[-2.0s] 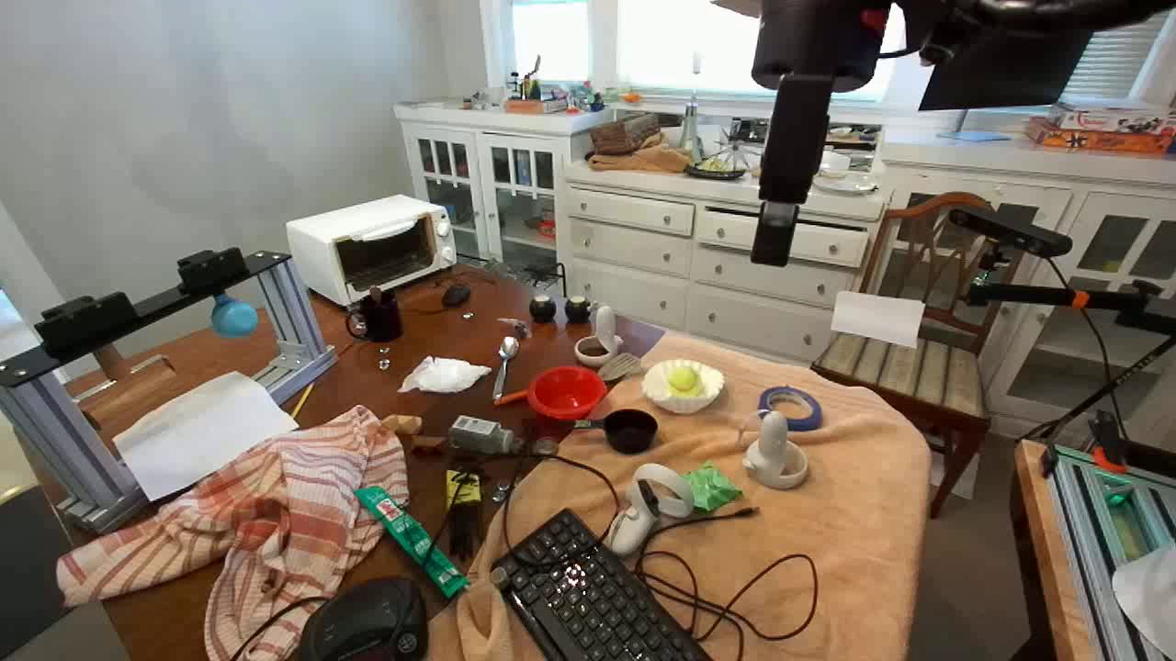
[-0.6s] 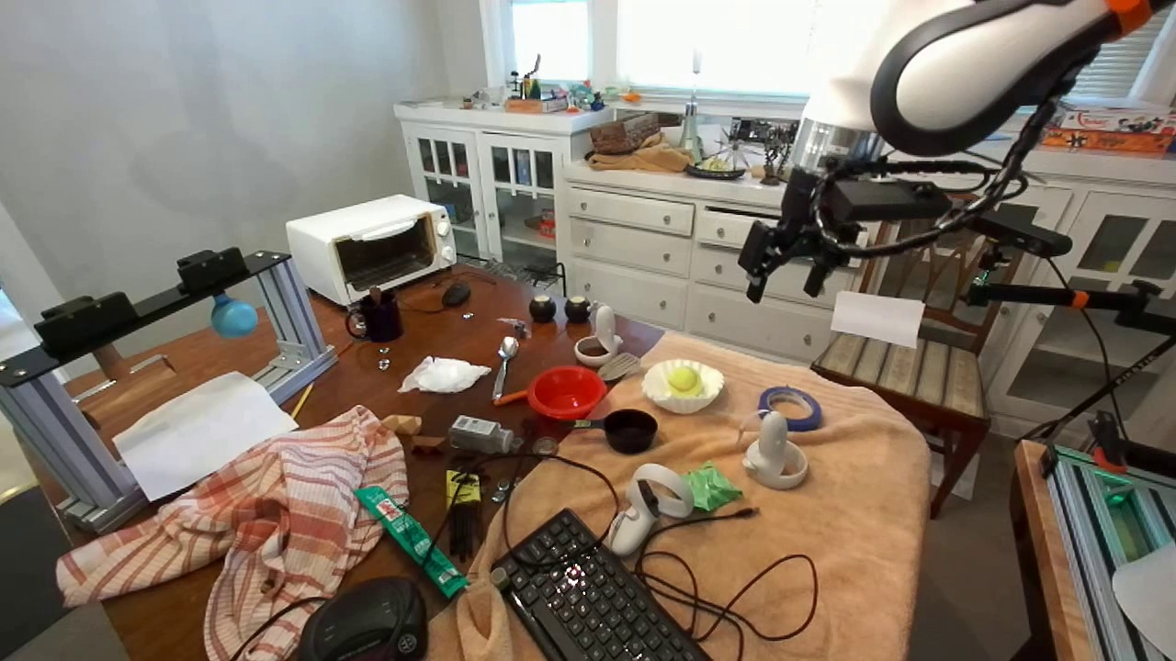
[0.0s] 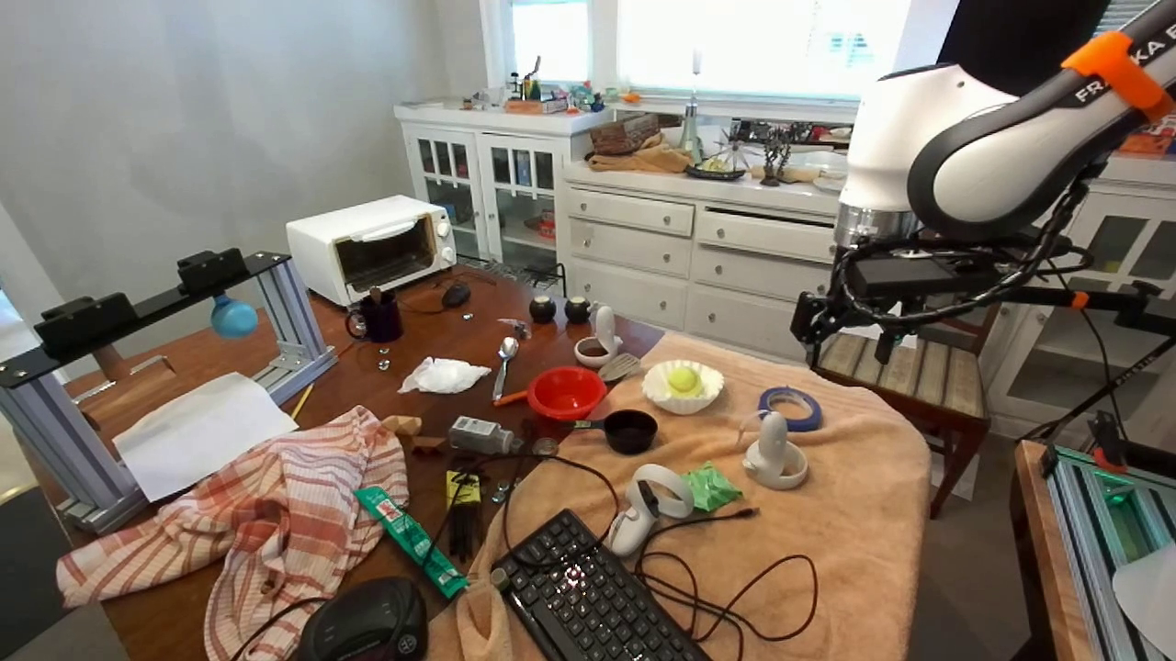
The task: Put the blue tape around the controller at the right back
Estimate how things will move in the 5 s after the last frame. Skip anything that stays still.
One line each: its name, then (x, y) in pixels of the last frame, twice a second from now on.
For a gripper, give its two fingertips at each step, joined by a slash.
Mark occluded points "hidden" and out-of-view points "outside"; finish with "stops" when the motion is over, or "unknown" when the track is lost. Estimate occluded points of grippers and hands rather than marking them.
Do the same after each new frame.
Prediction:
gripper: (877, 360)/(813, 364) (877, 336)/(820, 352) (868, 337)/(825, 358) (860, 352)/(825, 378) (857, 362)/(821, 388) (851, 374)/(816, 401) (826, 402)/(790, 427) (824, 405)/(795, 434) (821, 402)/(795, 432) (804, 397)/(778, 425) (796, 410)/(779, 429)

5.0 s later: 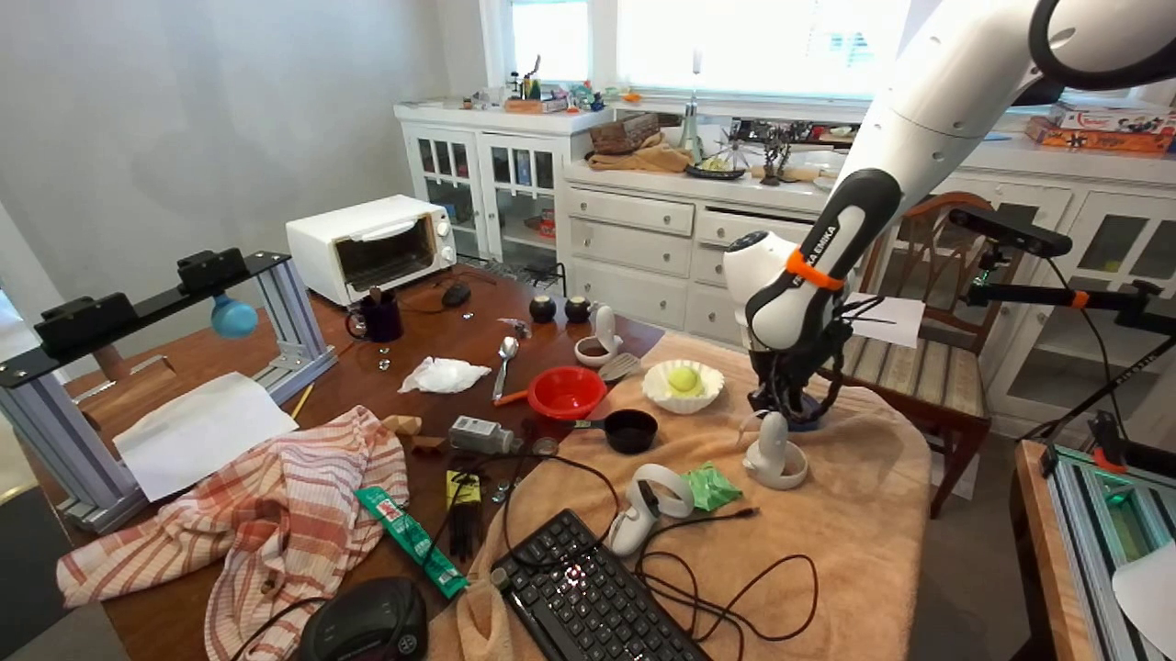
blue tape roll: (792, 408) (797, 408) (787, 371) (775, 332) (769, 306) (758, 302) (719, 278) (684, 253) (654, 246) (647, 248) (623, 255)
gripper: (796, 410)/(779, 429) (789, 420)/(783, 426) (793, 413)/(787, 419) (787, 361)/(783, 367) (761, 315)/(757, 321) (762, 318)/(757, 323) (702, 282)/(698, 287) (678, 259)/(674, 264) (647, 253)/(643, 258) (642, 255)/(637, 259) (616, 262)/(611, 267)

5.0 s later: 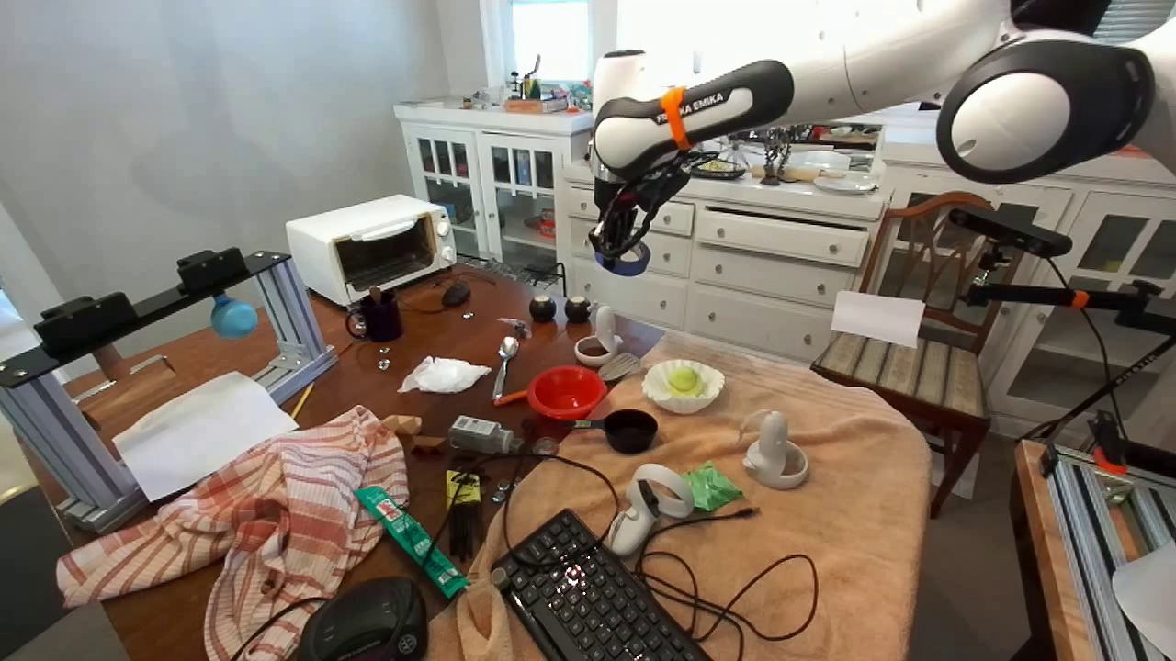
blue tape roll: (623, 255) (619, 277) (609, 285) (606, 291) (608, 301) (608, 310) (610, 318) (613, 324) (615, 331) (617, 335) (619, 339)
gripper: (616, 262)/(611, 267) (611, 286)/(607, 291) (600, 288)/(595, 293) (597, 298)/(592, 303) (599, 308)/(595, 312) (600, 316)/(596, 320) (601, 325)/(597, 330) (606, 327)/(602, 332) (608, 332)/(603, 337) (615, 342)/(611, 347) (620, 340)/(611, 349)

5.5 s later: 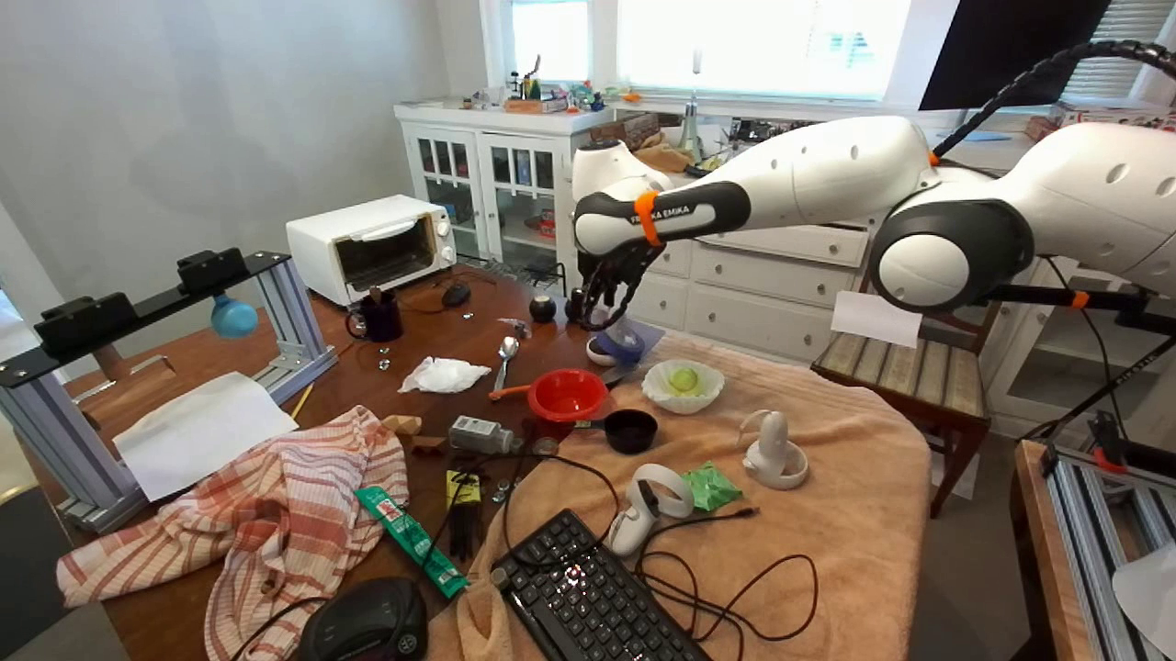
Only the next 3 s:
gripper: (610, 306)/(589, 328) (616, 293)/(597, 314) (649, 299)/(636, 320) (670, 304)/(659, 326) (670, 304)/(660, 327) (665, 313)/(668, 337) (665, 313)/(668, 337)

